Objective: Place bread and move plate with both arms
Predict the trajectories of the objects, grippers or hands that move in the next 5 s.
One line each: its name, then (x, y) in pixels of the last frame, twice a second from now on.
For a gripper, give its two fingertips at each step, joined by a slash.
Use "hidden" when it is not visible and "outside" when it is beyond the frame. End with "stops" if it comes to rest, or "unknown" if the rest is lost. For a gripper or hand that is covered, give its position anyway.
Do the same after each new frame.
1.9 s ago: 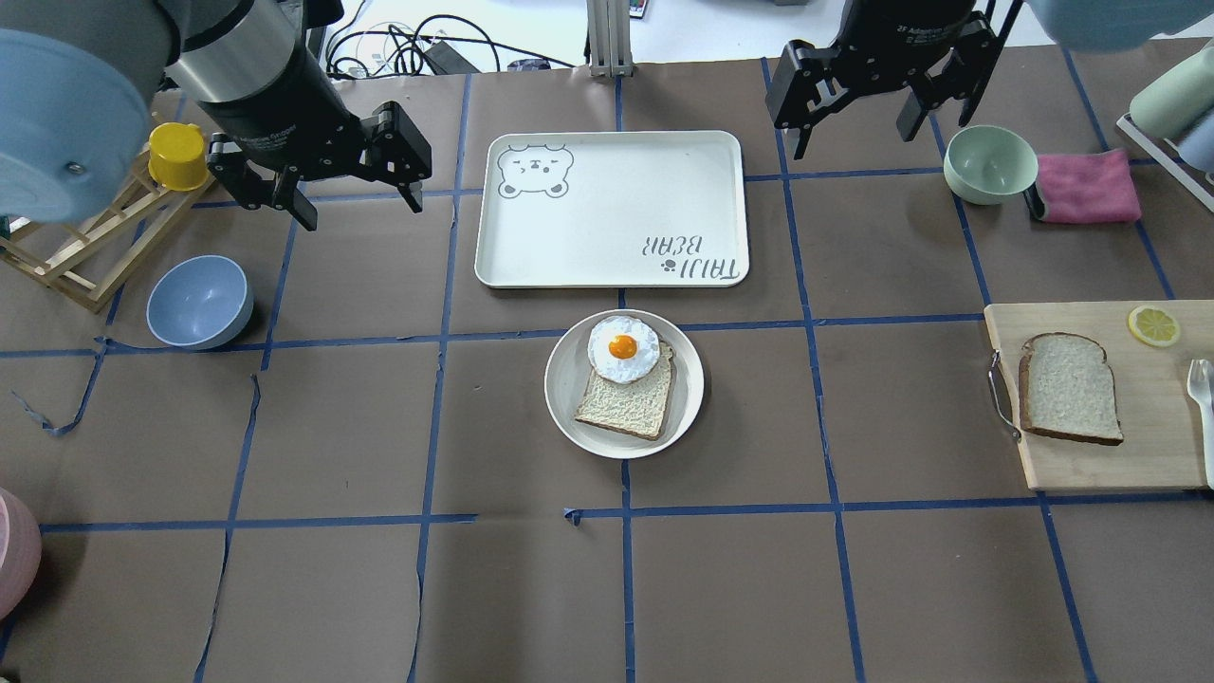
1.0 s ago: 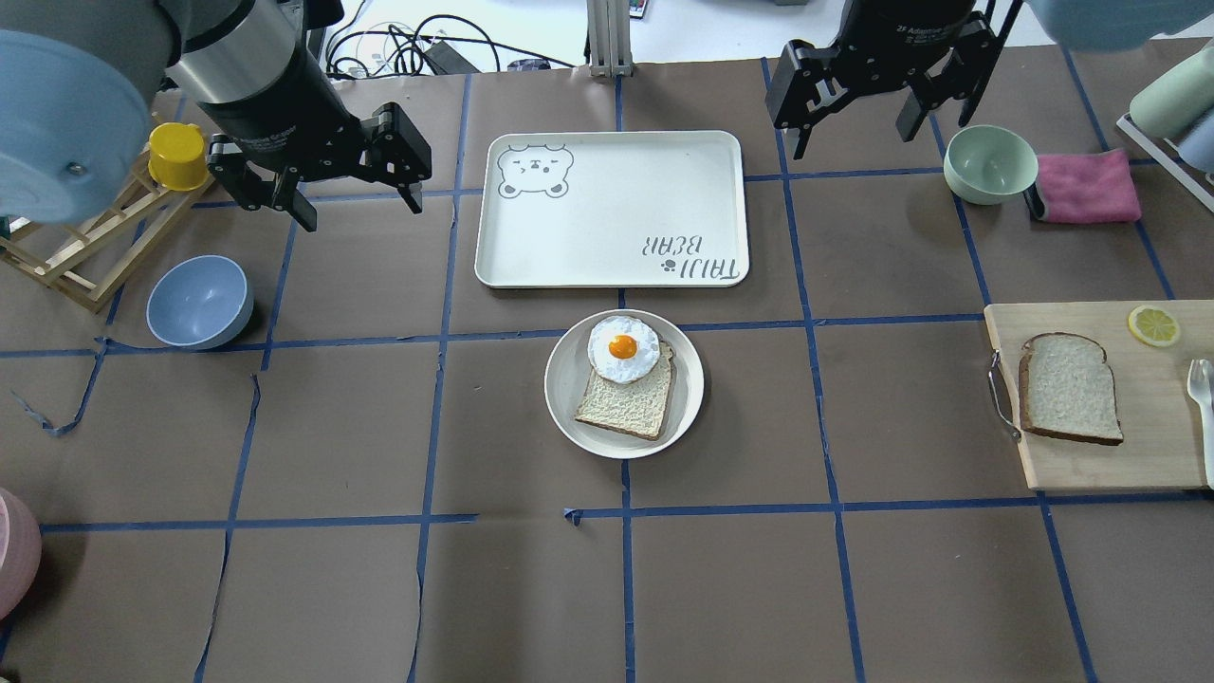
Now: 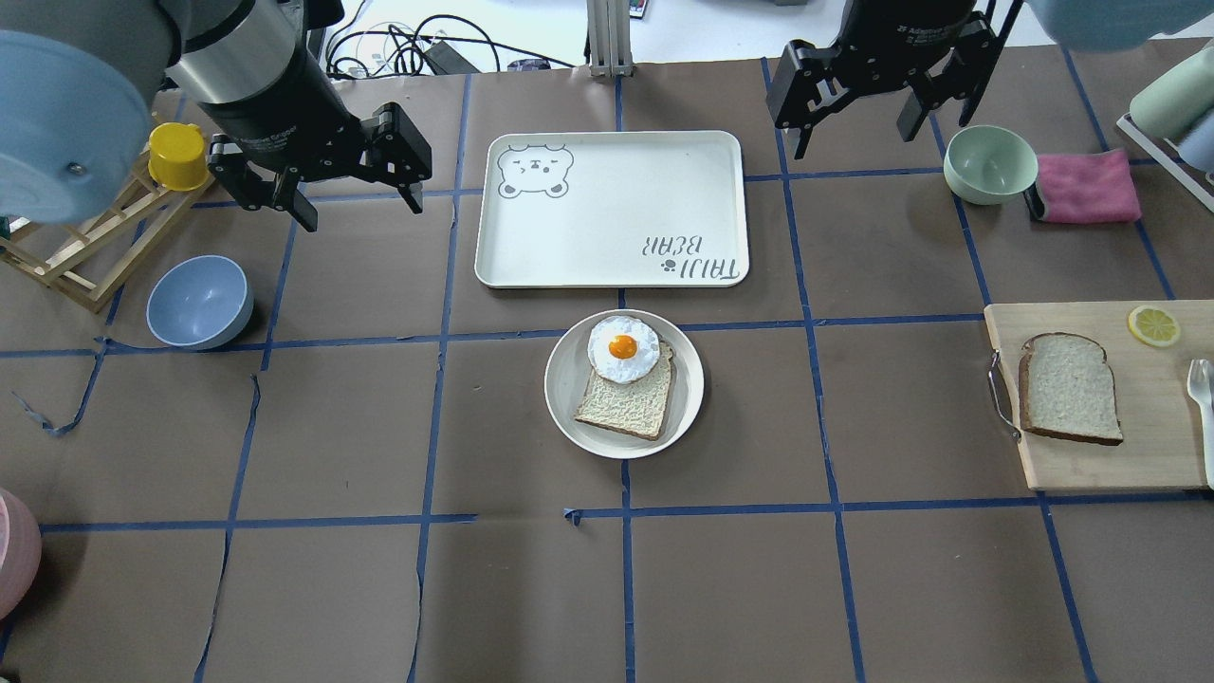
robot's right gripper: (799, 149)/(900, 134) (825, 156)/(926, 144) (851, 174)/(952, 160) (958, 245)/(1059, 235) (1002, 357)/(1090, 363) (1008, 361)/(1090, 369) (1011, 357)/(1092, 366) (1022, 363)/(1097, 373) (1020, 355)/(1100, 367) (1013, 356)/(1089, 369) (1029, 365)/(1073, 372)

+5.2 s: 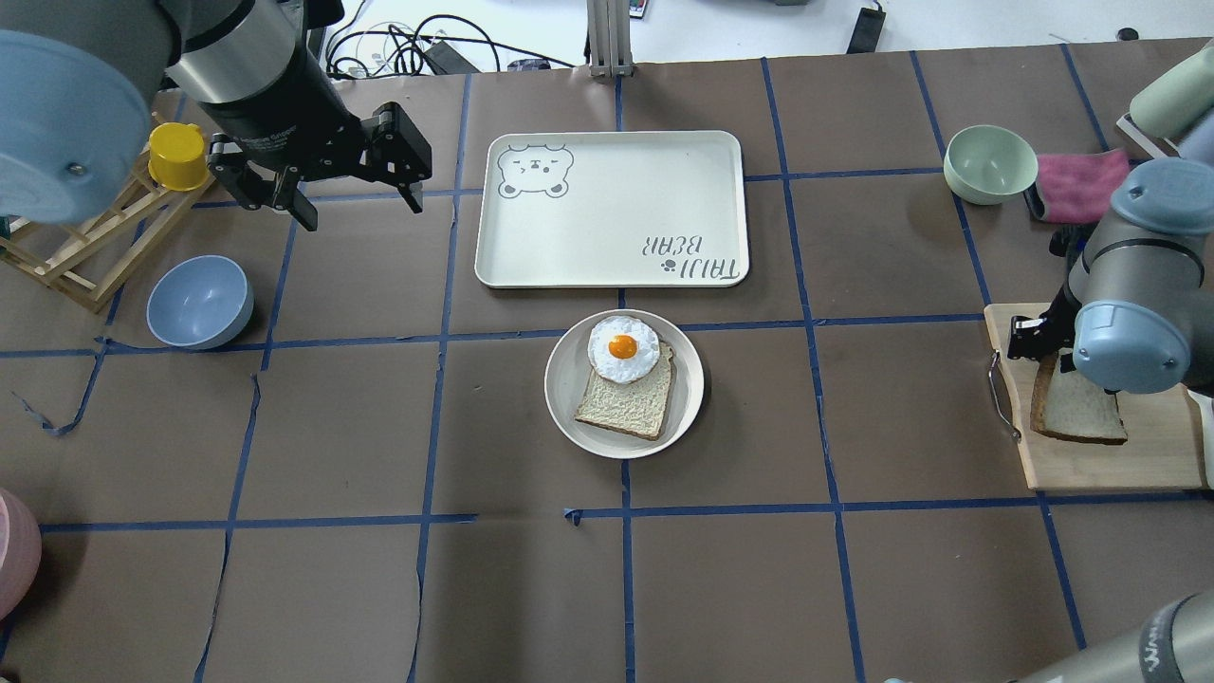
bread slice with dark crust: (1075, 393) (1073, 370) (1070, 348) (918, 309) (717, 316) (641, 348) (631, 371) stops
robot's left gripper: (320, 223)/(415, 205) (320, 223)/(415, 205) (319, 223)/(415, 205) (319, 223)/(414, 205) (319, 222)/(414, 205) (319, 222)/(414, 205) (319, 223)/(414, 205) (319, 222)/(414, 205) (316, 220)/(411, 203) (329, 231)/(421, 217) (401, 296)/(480, 287)
robot's right gripper: (1044, 369)/(1058, 371) (1056, 368)/(1063, 369) (1057, 333)/(1061, 334) (898, 284)/(898, 284) (712, 286)/(712, 286) (646, 323)/(646, 323) (639, 346)/(639, 346) (637, 350)/(644, 353) (610, 278)/(661, 304) (705, 189)/(783, 211) (811, 135)/(913, 130)

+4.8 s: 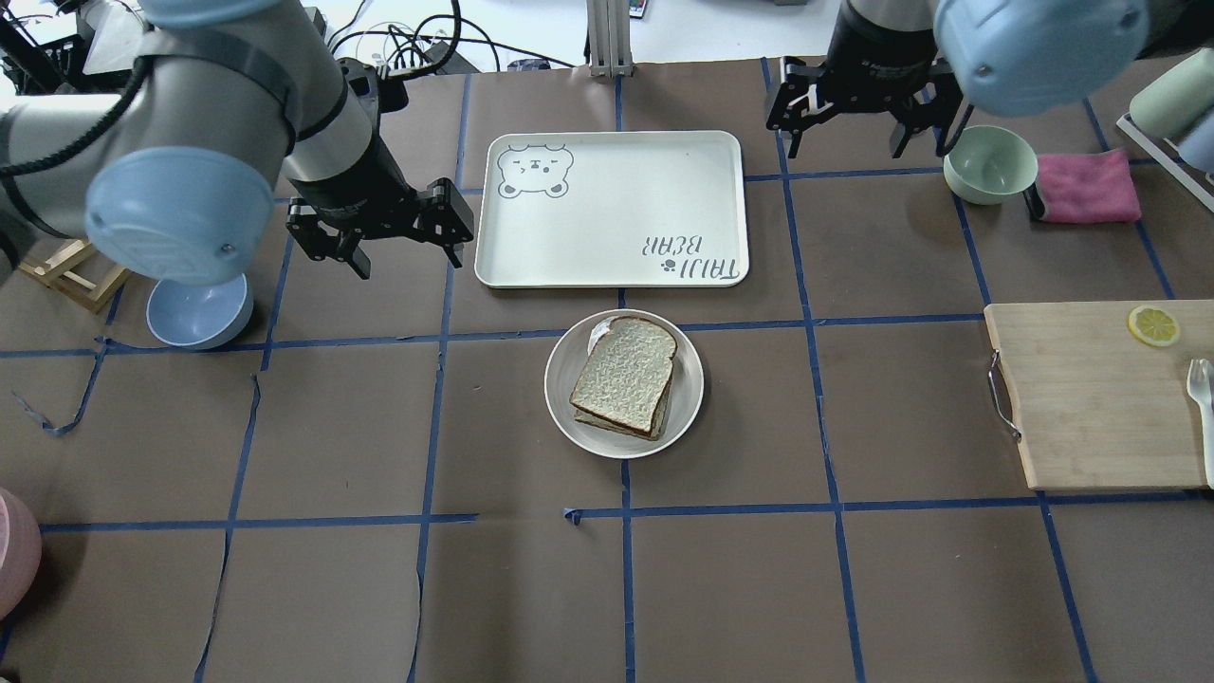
bread slice with dark crust: (624, 374) (624, 374) (624, 374) (622, 375) (614, 378) (609, 380) (601, 340) (594, 282) (594, 225) (599, 206) (607, 203)
round white plate: (624, 383) (624, 383) (624, 383) (622, 384) (613, 386) (607, 386) (597, 348) (589, 291) (588, 235) (593, 217) (602, 215)
pale bread slice: (626, 389) (626, 389) (626, 389) (624, 390) (614, 393) (609, 396) (599, 356) (592, 299) (592, 242) (597, 223) (605, 220)
fried egg: (622, 347) (622, 347) (622, 347) (620, 348) (614, 350) (609, 352) (599, 314) (588, 281) hidden hidden hidden
robot's left gripper: (371, 270)/(455, 259) (442, 338)/(515, 333) (481, 385)/(543, 382) (505, 394)/(550, 391) (523, 391)/(539, 389) (529, 386)/(531, 386) (519, 355)/(522, 355) (507, 293)/(510, 293) (509, 238)/(512, 238) (520, 223)/(522, 222) (528, 219)/(539, 215)
robot's right gripper: (793, 150)/(888, 151) (811, 131)/(917, 123) (833, 137)/(940, 121) (849, 136)/(958, 117) (823, 140)/(930, 127) (825, 146)/(932, 136) (827, 151)/(935, 146) stops

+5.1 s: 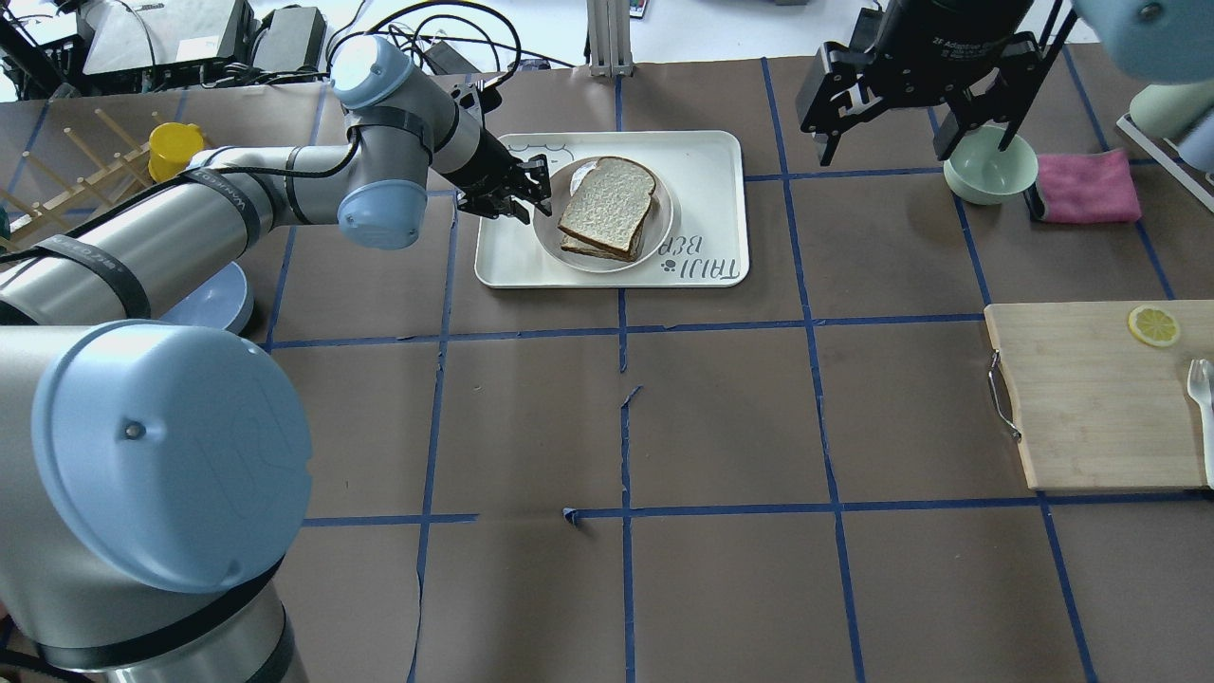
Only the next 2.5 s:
robot's left gripper: (527, 216)/(545, 209) (492, 199)/(549, 176) (416, 218)/(494, 195) (328, 276)/(424, 263) (300, 247)/(399, 244) (298, 235)/(396, 233)

